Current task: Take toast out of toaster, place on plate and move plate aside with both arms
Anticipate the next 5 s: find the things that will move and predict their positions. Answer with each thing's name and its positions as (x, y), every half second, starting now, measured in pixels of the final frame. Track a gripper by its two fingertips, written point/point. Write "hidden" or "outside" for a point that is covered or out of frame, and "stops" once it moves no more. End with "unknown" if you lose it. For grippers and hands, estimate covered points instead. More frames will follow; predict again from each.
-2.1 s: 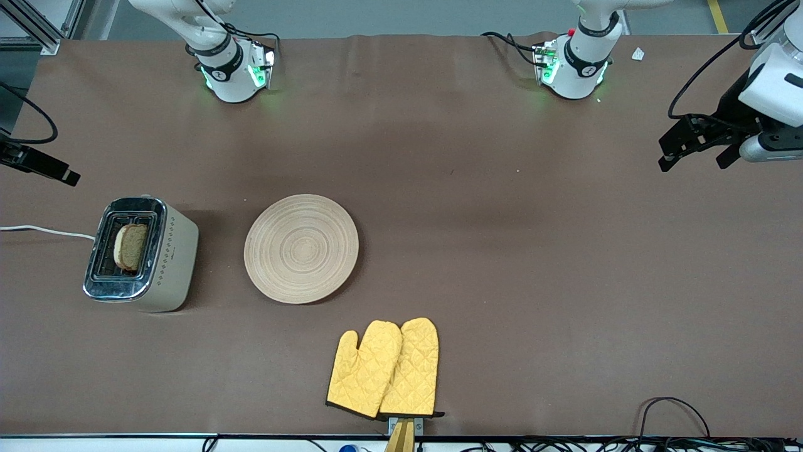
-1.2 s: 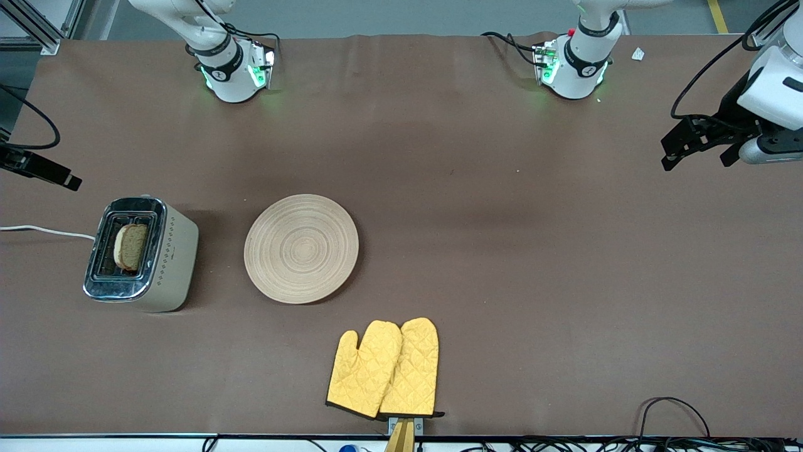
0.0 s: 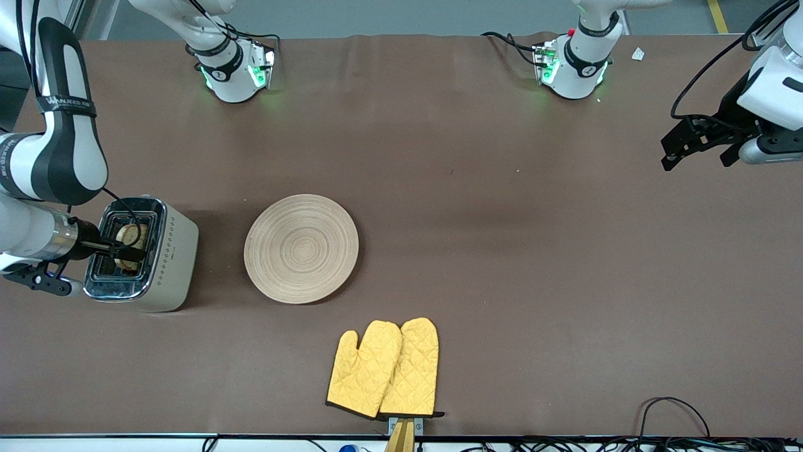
slice of toast: (129, 247) (129, 247) (129, 247) (144, 249) (207, 255) (271, 261) (298, 262) (298, 258) (299, 254) stops
robot's left gripper: (667, 166)/(720, 163) (667, 166)/(720, 163) (667, 166)/(720, 163) (667, 166)/(720, 163) (667, 167)/(721, 163) (667, 167)/(721, 163) (667, 167)/(721, 163) (667, 167)/(721, 163) (667, 167)/(721, 163) (667, 167)/(720, 163) (607, 170)/(648, 171)
robot's right gripper: (103, 244)/(140, 255) (99, 245)/(130, 252) (118, 244)/(135, 248) (119, 251)/(123, 252) (155, 251)/(159, 251) (267, 251)/(271, 251) (294, 244)/(298, 245) (312, 239)/(315, 240) (291, 239)/(294, 240) (267, 242)/(283, 245) (223, 244)/(261, 251)

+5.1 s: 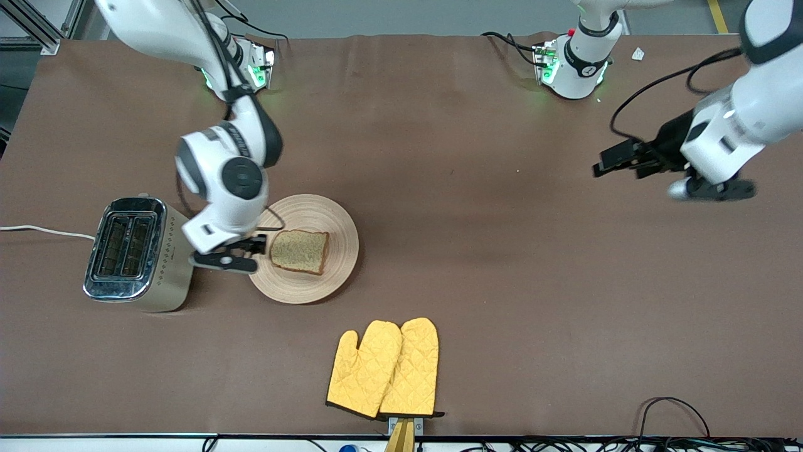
slice of toast: (300, 251) (300, 251) (300, 251) (300, 251) (299, 253) (335, 270) (457, 272) (546, 268) (568, 264) stops
round wooden plate: (301, 249) (301, 249) (301, 249) (301, 249) (300, 251) (337, 267) (461, 271) (551, 266) (573, 262) stops
robot's left gripper: (593, 173)/(632, 175) (464, 226)/(492, 231) (356, 241)/(381, 245) (340, 242)/(359, 246) (344, 244)/(347, 245) (381, 272)/(383, 272) (514, 286)/(515, 287) (618, 277)/(619, 278) (626, 271)/(626, 272) (644, 273)/(652, 288) (628, 269)/(668, 294)
robot's right gripper: (209, 247)/(249, 254) (97, 228)/(145, 235) (25, 182)/(80, 188) (32, 184)/(85, 190) (26, 184)/(79, 190) stops

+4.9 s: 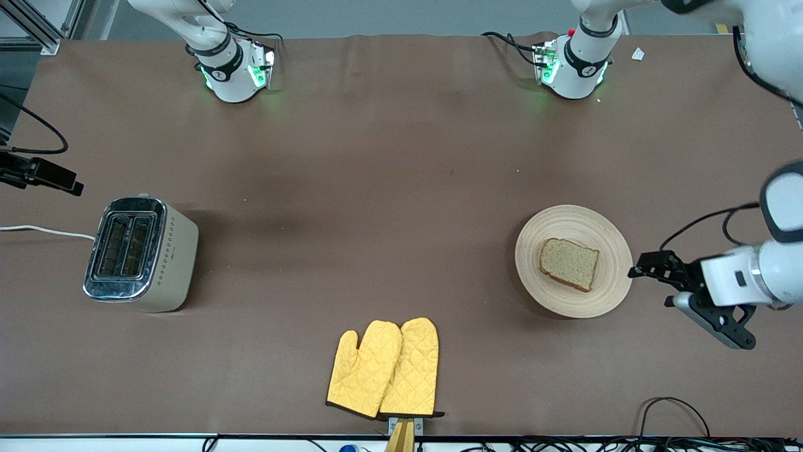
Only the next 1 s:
robot's left gripper: (632, 274)/(666, 301) (653, 214)/(709, 222) (656, 173)/(714, 177)

